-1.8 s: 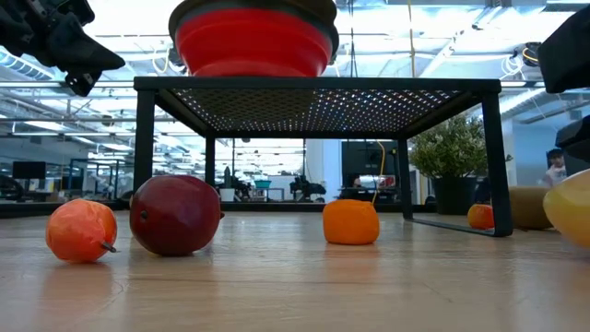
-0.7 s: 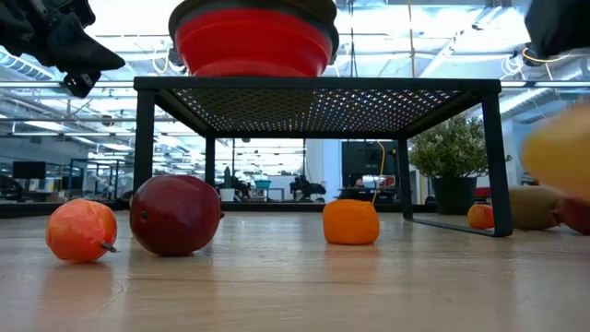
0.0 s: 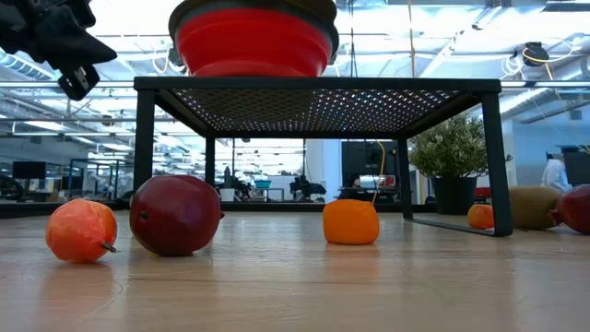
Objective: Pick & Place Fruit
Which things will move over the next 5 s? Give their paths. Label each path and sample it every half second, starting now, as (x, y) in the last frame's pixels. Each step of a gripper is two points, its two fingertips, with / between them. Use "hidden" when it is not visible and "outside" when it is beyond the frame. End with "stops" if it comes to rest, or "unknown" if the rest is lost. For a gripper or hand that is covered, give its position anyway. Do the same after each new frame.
robot's left gripper: (114, 58)/(114, 57) (119, 38)/(119, 37) outside outside outside outside outside outside outside outside outside

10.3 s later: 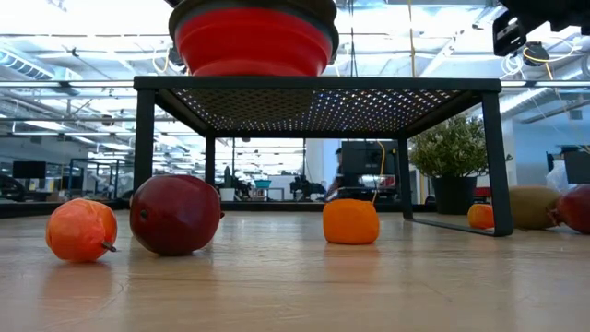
robot's left gripper: outside (260, 22)/outside (266, 44)/(284, 21) (268, 57)/(287, 34) (273, 63)/(293, 40) (275, 62)/(297, 35) (280, 57)/(301, 29) (288, 49)/(308, 20) (290, 41)/(310, 11) (284, 49)/(305, 19) (286, 50)/(306, 20)

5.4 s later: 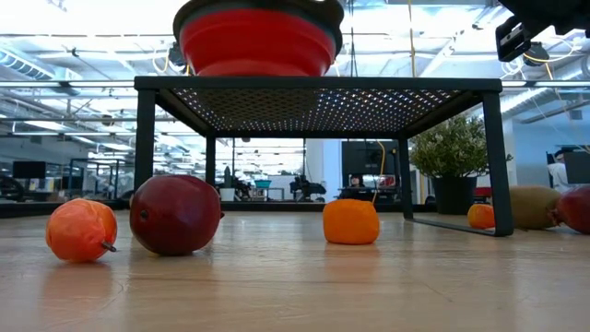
robot's left gripper: (286, 50)/(306, 19) (284, 53)/(313, 6) (283, 36)/outside (269, 2)/outside (257, 15)/outside (258, 9)/outside outside (185, 6)/outside (160, 26)/outside (151, 55)/(131, 12) (147, 59)/(127, 17)
robot's right gripper: outside outside outside outside outside outside (493, 9)/(493, 9) (474, 29)/(474, 29) (466, 26)/(466, 26) (469, 21)/(469, 21) (490, 59)/(490, 59)

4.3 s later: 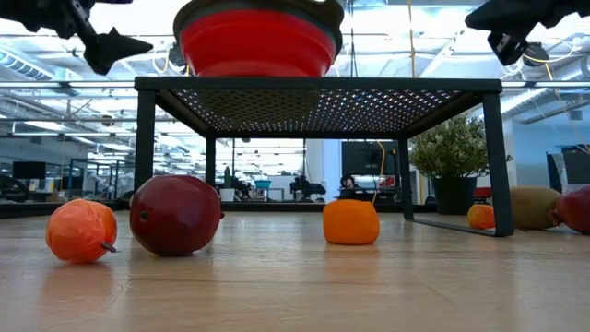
robot's left gripper: (153, 45)/outside (148, 61)/(128, 19) stops
robot's right gripper: (466, 18)/(466, 18) (475, 38)/(475, 38) (530, 99)/(530, 99) (528, 103)/(528, 103) (530, 98)/(520, 104) (540, 134)/(518, 138) (544, 161)/(518, 161) (518, 166)/(504, 167) (505, 162)/(496, 167) (509, 189)/(501, 190) (518, 207)/(510, 205)

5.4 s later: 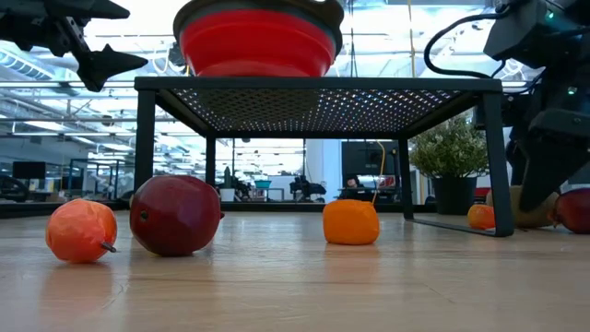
brown kiwi: (523, 207) (523, 207) (535, 185) (536, 152) (511, 93) (463, 28) hidden hidden hidden hidden hidden
robot's right gripper: (514, 205)/(506, 204) (512, 205)/(508, 205) (514, 189)/(514, 193) (522, 143)/(523, 153) (499, 88)/(499, 107) outside/(445, 24) outside outside outside outside outside

